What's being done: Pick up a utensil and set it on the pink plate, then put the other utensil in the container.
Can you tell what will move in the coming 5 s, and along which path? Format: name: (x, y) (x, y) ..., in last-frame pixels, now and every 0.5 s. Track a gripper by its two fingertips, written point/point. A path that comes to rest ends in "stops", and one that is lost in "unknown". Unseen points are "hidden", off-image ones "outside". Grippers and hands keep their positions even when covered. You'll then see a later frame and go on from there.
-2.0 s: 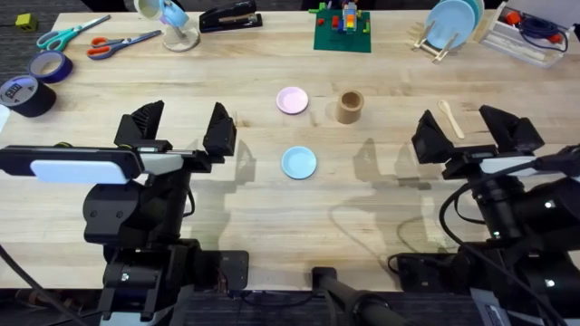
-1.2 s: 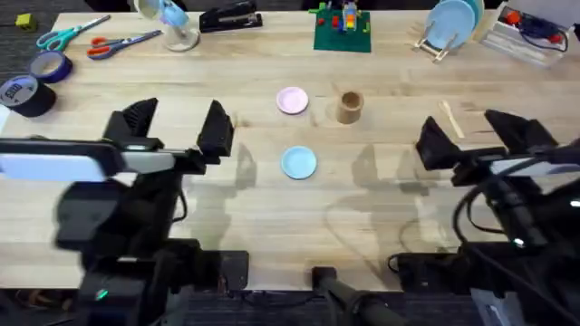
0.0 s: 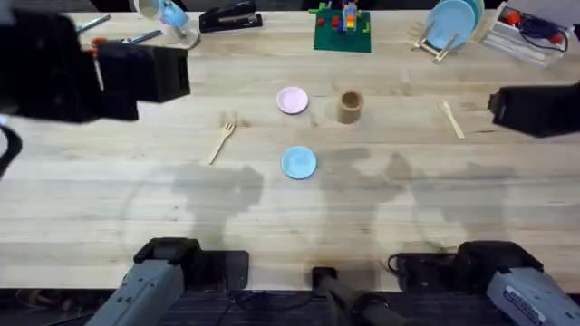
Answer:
robot's left gripper: (87, 58)/(170, 66) (115, 62)/(186, 67) (115, 62)/(186, 68) (129, 81)/(192, 99) (174, 102)/(219, 120) (194, 124)/(231, 141) (206, 138)/(239, 152) stops
robot's right gripper: (497, 96)/(573, 85) (489, 102)/(560, 92) (486, 99)/(556, 89) stops

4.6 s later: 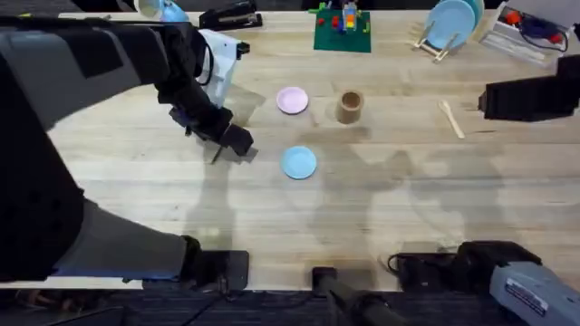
wooden fork: (222, 142) (223, 143) (223, 144) (230, 132) (245, 101) (267, 87) (282, 80) (286, 83) (289, 89) (291, 93) (293, 95)
robot's left gripper: (208, 136)/(239, 150) (215, 138)/(230, 144) (224, 141)/(225, 141) (223, 132)/(223, 132) (245, 95)/(245, 95) (271, 81)/(271, 81) (286, 72)/(286, 72) (292, 80)/(292, 80) (291, 89)/(291, 89) (290, 89)/(293, 90) (295, 94)/(301, 97)

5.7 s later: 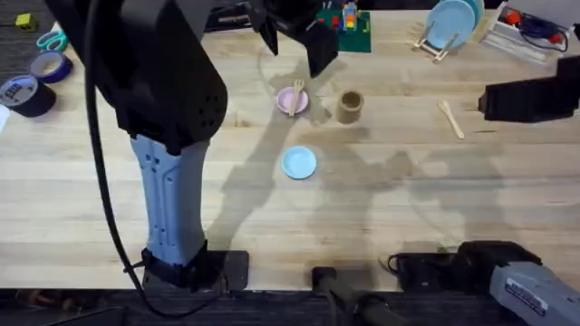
robot's left gripper: (280, 52)/(314, 71) (257, 4)/(300, 27) (224, 66)/(269, 105) (231, 109)/(273, 153) (234, 103)/(276, 147) stops
robot's right gripper: (486, 100)/(556, 91) (486, 100)/(556, 91) (486, 100)/(556, 91) (486, 102)/(556, 90) (482, 104)/(549, 86) (463, 112)/(512, 107) (441, 116)/(479, 108) (436, 106)/(473, 98) (431, 111)/(464, 105) (430, 115)/(464, 108) (431, 117)/(463, 111)

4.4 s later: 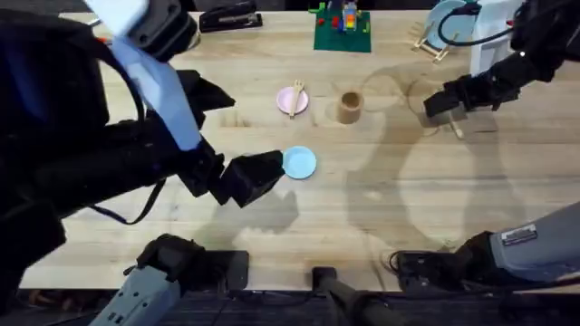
wooden spoon: (451, 119) (450, 119) (449, 119) (452, 109) (455, 100) (459, 54) (435, 31) (406, 37) (382, 52) (361, 68) (351, 82)
robot's right gripper: (430, 115)/(464, 108) (430, 118)/(464, 111) (444, 117)/(449, 116) (447, 117)/(447, 117) (455, 95)/(455, 95) (460, 50)/(460, 50) (448, 19)/(448, 19) (392, 34)/(392, 34) (378, 50)/(378, 50) (367, 65)/(367, 65) (353, 80)/(353, 80)

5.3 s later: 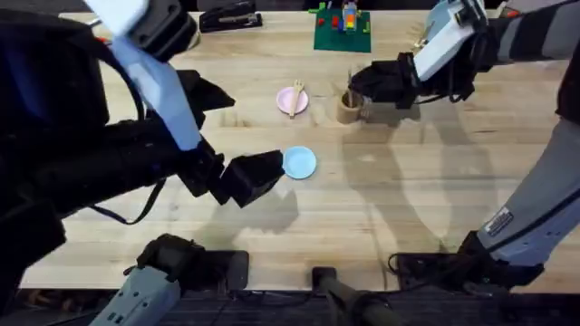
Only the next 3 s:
robot's right gripper: (352, 83)/(352, 83) (352, 92)/(350, 78) (353, 101)/(349, 73) (360, 101)/(360, 75) (383, 86)/(399, 67) (424, 122)/(451, 94) (451, 164)/(486, 132)

